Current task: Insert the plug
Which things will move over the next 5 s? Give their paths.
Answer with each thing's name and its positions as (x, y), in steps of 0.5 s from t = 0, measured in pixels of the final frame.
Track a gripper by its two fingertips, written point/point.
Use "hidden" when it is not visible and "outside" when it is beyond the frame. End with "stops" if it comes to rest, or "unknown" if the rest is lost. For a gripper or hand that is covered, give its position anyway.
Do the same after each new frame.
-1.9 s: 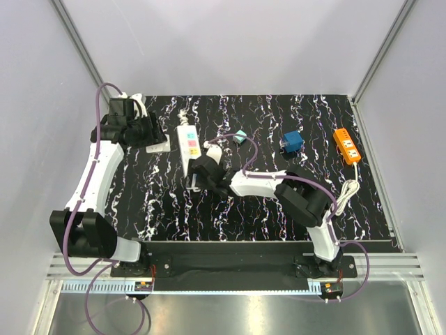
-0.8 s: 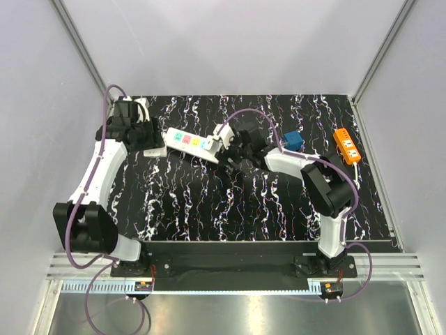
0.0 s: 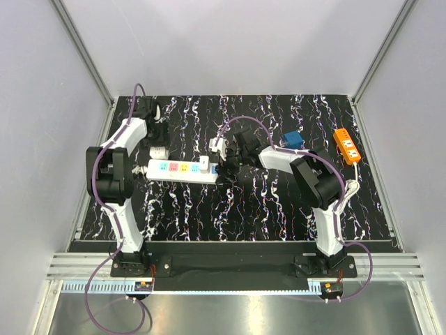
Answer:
white power strip with coloured sockets: (185, 172) (185, 172) (187, 176) (192, 183) (185, 180) stops
white cube adapter: (159, 151) (156, 158) (157, 167) (166, 164) (180, 166) hidden hidden hidden hidden hidden hidden
robot's left gripper: (152, 149)/(166, 148) (150, 155)/(164, 153) (151, 167)/(165, 165) (161, 162)/(176, 165) (181, 157)/(186, 171) (177, 154)/(176, 169) (176, 163)/(174, 177) stops
robot's right gripper: (216, 181)/(219, 166) (215, 169)/(221, 153) (223, 147)/(225, 146) (232, 167)/(232, 167) (216, 156)/(216, 156) (232, 161)/(232, 161) (231, 166)/(232, 166) (231, 163)/(231, 163) stops

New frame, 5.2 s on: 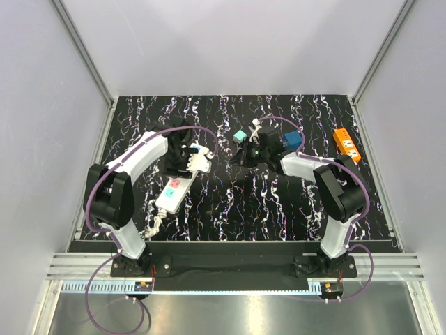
white power strip with coloured sockets: (183, 179) (183, 179) (183, 179) (183, 179) (183, 179) (183, 178) (181, 172) (176, 168) (171, 164) (169, 162) (169, 161)
robot's left gripper: (179, 164)/(176, 177) (179, 164)/(176, 178) (180, 165)/(177, 178) (181, 165)/(177, 179) (181, 165)/(178, 178) (182, 165)/(178, 179) (185, 161)/(181, 174) (178, 156)/(176, 169) (173, 152)/(173, 165) (170, 151)/(171, 164) (168, 150)/(170, 162)

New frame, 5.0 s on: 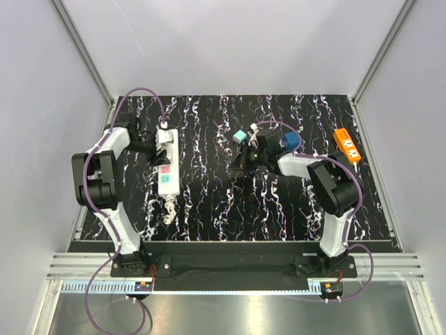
robot's left gripper: (168, 150)/(170, 162) (166, 150)/(169, 164) (162, 151)/(166, 170) (159, 151)/(163, 169) (158, 151)/(163, 170) (156, 147)/(163, 166) (153, 151)/(162, 170) (152, 142)/(165, 161) (134, 116)/(158, 124) (169, 153)/(169, 153) (157, 152)/(157, 152)
robot's right gripper: (230, 167)/(230, 167) (230, 167)/(230, 168) (230, 167)/(230, 167) (230, 167)/(230, 167) (230, 167)/(230, 167) (230, 167)/(230, 167) (230, 165)/(230, 166) (230, 162)/(231, 163) (235, 164)/(235, 165) (244, 170)/(244, 170) (246, 167)/(246, 167)

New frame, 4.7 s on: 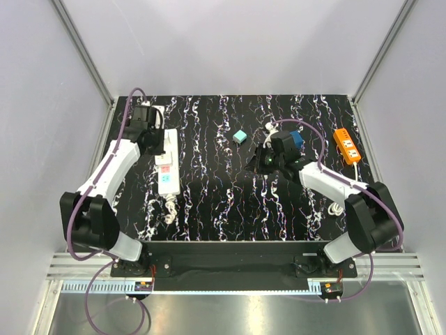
robot's left gripper: (160, 152)/(160, 152) (159, 152)/(159, 152) (158, 148)/(158, 148) (161, 151)/(161, 151) (157, 149)/(157, 149) (162, 127)/(187, 132) (181, 147)/(204, 155) (177, 151)/(201, 161) stops
robot's right gripper: (245, 169)/(245, 169) (246, 167)/(246, 167) (247, 166)/(247, 166) (247, 166)/(247, 166) (248, 165)/(248, 165) (251, 166)/(260, 168) (286, 157)/(305, 168) (279, 137)/(295, 142) (243, 141)/(255, 137) (242, 145)/(252, 138) (238, 144)/(248, 137)

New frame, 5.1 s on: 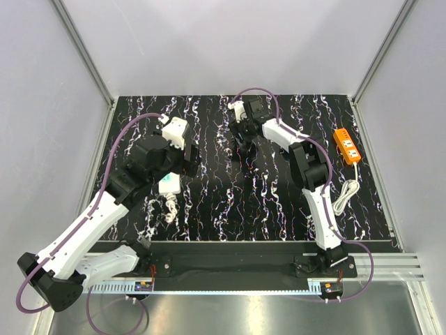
small teal plug: (240, 137) hidden (228, 161) (228, 172) (228, 174) (233, 170) (233, 148) (220, 141) (216, 140) (215, 142) (215, 145)
robot's left gripper: (177, 149)/(200, 158) (176, 149)/(199, 158) (187, 151)/(204, 154) (214, 163)/(223, 163) (228, 173)/(232, 173) (234, 169)/(237, 170) (233, 145)/(236, 147) (220, 135)/(222, 137) (217, 137)/(219, 139) stops
robot's right gripper: (236, 143)/(246, 137) (239, 143)/(245, 139) (228, 167)/(233, 159) (228, 181)/(231, 172) (228, 183)/(232, 174) (228, 190)/(238, 172) (230, 182)/(238, 170) (219, 155)/(223, 153) (221, 144)/(222, 143) (219, 144)/(219, 143) (219, 146)/(219, 146)

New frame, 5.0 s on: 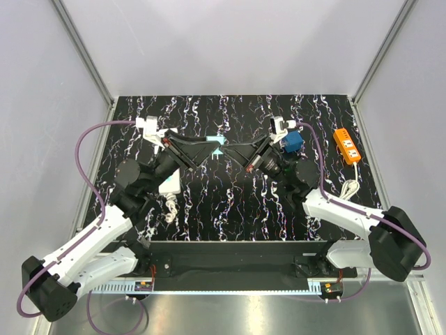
small teal plug: (215, 145) (217, 163) (219, 185) (220, 189) (220, 193) (220, 191) hidden hidden hidden hidden hidden
robot's left gripper: (216, 138)/(219, 141) (210, 149)/(218, 156) (216, 170)/(222, 182) (216, 185)/(222, 195) (217, 187)/(221, 194) (218, 189)/(220, 192) (168, 162)/(174, 162) (155, 167)/(161, 166) (161, 169)/(167, 168) (167, 171)/(172, 170) (163, 174)/(168, 172)
robot's right gripper: (219, 147)/(219, 147) (223, 164)/(223, 164) (224, 185)/(224, 184) (224, 190)/(224, 190) (224, 193)/(224, 192) (225, 197)/(223, 190) (239, 190)/(243, 178) (234, 191)/(241, 181) (233, 192)/(241, 181) (236, 193)/(243, 181) (238, 195)/(245, 183)

